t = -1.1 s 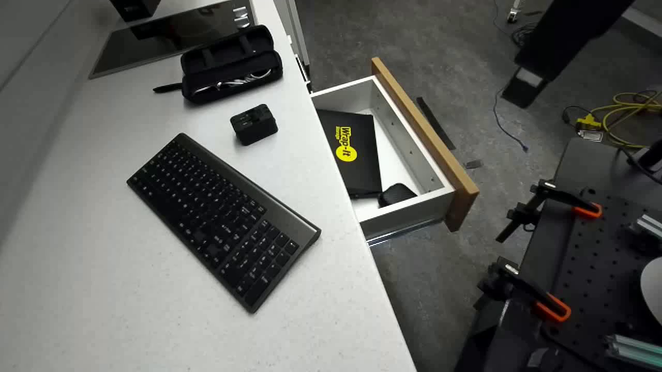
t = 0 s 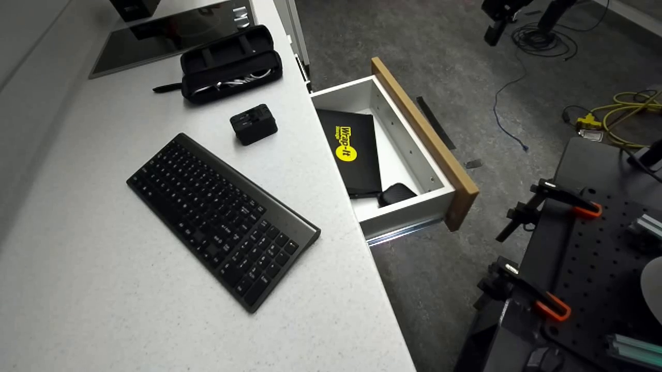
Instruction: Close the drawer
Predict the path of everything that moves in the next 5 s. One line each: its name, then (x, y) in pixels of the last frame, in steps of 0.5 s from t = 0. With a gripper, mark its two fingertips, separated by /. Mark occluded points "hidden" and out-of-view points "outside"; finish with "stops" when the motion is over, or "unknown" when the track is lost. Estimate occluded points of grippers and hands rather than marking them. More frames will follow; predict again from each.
white drawer with wooden front: (385, 153) (385, 153) (385, 153) (385, 153) (379, 154) (370, 156) (361, 159) (333, 166) (324, 169) (320, 169) hidden
robot gripper: (490, 43)/(540, 32) (483, 50)/(533, 41) (460, 67)/(506, 61) (433, 86)/(475, 84) (415, 99)/(454, 100) (401, 110)/(439, 112) (386, 121)/(423, 124) (357, 133)/(395, 136) (350, 137)/(386, 141) (344, 139)/(380, 143) (326, 146)/(361, 151)

